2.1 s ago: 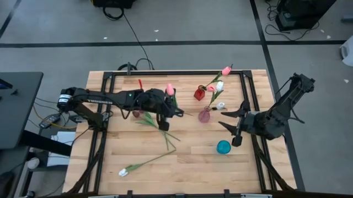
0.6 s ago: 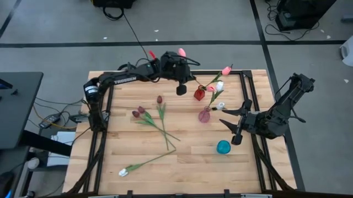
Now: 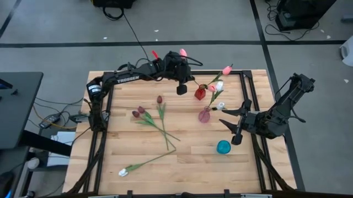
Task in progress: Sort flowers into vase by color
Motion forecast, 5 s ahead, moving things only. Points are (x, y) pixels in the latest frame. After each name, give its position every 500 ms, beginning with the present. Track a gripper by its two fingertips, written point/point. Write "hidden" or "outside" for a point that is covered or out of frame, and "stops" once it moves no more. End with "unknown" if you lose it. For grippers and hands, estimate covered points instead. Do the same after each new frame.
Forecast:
pink tulip: (190, 68) (192, 68) (194, 71) (197, 74) (197, 78) (197, 81) (197, 82) (195, 81) stops
robot's left gripper: (195, 79)/(195, 79) (197, 79)/(197, 80) (202, 82)/(202, 82) (200, 82)/(199, 89) (191, 86)/(188, 93) (193, 87)/(189, 94) (192, 86)/(189, 91) (201, 78)/(200, 81) (198, 78)/(197, 81) (178, 100)/(178, 101) (161, 130)/(161, 131)
robot's right gripper: (219, 119)/(222, 111) (220, 120)/(222, 111) (221, 120)/(223, 110) (221, 120)/(223, 110) (220, 118)/(222, 109) (220, 119)/(222, 110) (220, 119)/(222, 110) (219, 120)/(222, 111) (220, 119)/(222, 110) (218, 123)/(220, 114) (207, 133)/(209, 124)

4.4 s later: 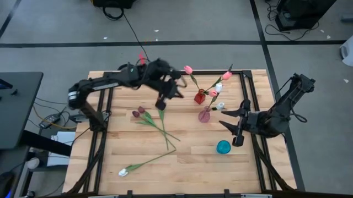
dark purple tulip: (163, 119) (163, 119) (163, 119) (164, 119) (165, 117) (166, 116) (165, 116) (165, 116) (166, 116) (167, 116) (171, 115)
robot's left gripper: (183, 97)/(183, 97) (163, 123)/(163, 124) (160, 119)/(160, 120) (160, 121)/(163, 126) (162, 119)/(166, 124) (163, 118)/(167, 122) (166, 118)/(170, 122) (164, 118)/(169, 121) (165, 123)/(170, 126) (166, 119)/(170, 121) (169, 119)/(169, 119)
robot's right gripper: (219, 121)/(221, 112) (210, 130)/(212, 121) (202, 129)/(204, 120) (199, 119)/(203, 112) (197, 119)/(200, 113) (197, 120)/(201, 114) (196, 122)/(200, 116) stops

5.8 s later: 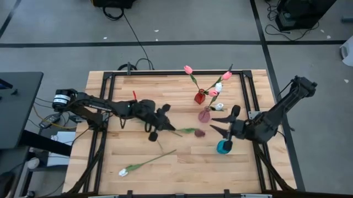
dark purple tulip: (181, 130) (194, 131) (210, 145) (222, 144) (227, 136) (229, 139) (231, 141) (233, 142) (239, 145) (242, 148) (242, 148)
robot's left gripper: (175, 129)/(175, 129) (188, 134)/(188, 134) (207, 146)/(207, 146) (222, 148)/(222, 148) (228, 139)/(228, 139) (229, 145)/(229, 145) (228, 144)/(228, 144) (231, 145)/(230, 145) (231, 144)/(230, 146) (228, 144)/(225, 148) (204, 141)/(203, 145)
robot's right gripper: (210, 125)/(212, 119) (222, 119)/(223, 112) (235, 108)/(236, 102) (238, 105)/(239, 99) (238, 102)/(238, 96) (237, 102)/(238, 97) (237, 102)/(238, 97) (237, 102)/(238, 97) (237, 102)/(238, 97) (237, 102)/(238, 97) (235, 105)/(236, 99)

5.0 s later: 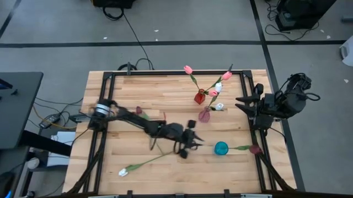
white tulip: (142, 164) (142, 164) (142, 164) (143, 162) (148, 149) (161, 135) (171, 133) (176, 134) stops
robot's left gripper: (204, 141)/(203, 145) (152, 153)/(152, 157) (148, 158)/(148, 162) (145, 161)/(145, 166) (146, 151)/(146, 151) (160, 133)/(160, 133) (174, 130)/(170, 132) (167, 133)/(166, 138) (172, 132)/(174, 135) (174, 132)/(177, 133) (177, 131)/(181, 133)

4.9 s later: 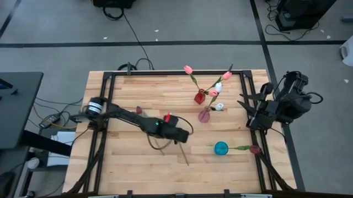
white tulip: (176, 134) (176, 134) (176, 134) (182, 136) (188, 139) (198, 144) (216, 140) (224, 133) (224, 133) (208, 125) (196, 110)
robot's left gripper: (177, 130)/(181, 131) (175, 133)/(180, 135) (173, 132)/(177, 133) (175, 130)/(179, 131) (178, 130)/(179, 130) (194, 143)/(195, 144) (216, 136)/(216, 137) (224, 127)/(224, 127) (223, 131)/(223, 131) (207, 120)/(207, 120) (202, 110)/(202, 111)
robot's right gripper: (237, 101)/(239, 95) (244, 99)/(246, 93) (246, 102)/(248, 97) (248, 105)/(249, 100) (248, 105)/(249, 100) (252, 98)/(252, 94) (253, 83)/(253, 81) stops

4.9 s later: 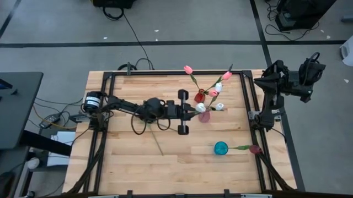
white tulip: (196, 112) (199, 105) (203, 101) (205, 100) (206, 106) stops
robot's left gripper: (202, 111)/(202, 112) (204, 104)/(204, 104) (204, 100)/(204, 100) (208, 100)/(208, 100) (209, 100)/(210, 105) (203, 102)/(204, 110) (180, 122)/(183, 128) (163, 140)/(167, 142) (146, 130)/(151, 131) (148, 127)/(155, 128) (151, 125)/(153, 126)
robot's right gripper: (254, 82)/(254, 80) (254, 83)/(254, 80) (254, 83)/(254, 80) (254, 83)/(254, 80) (254, 82)/(254, 80) (253, 82)/(253, 80) (252, 85)/(253, 83) (252, 94)/(252, 92) (250, 100)/(250, 97) stops

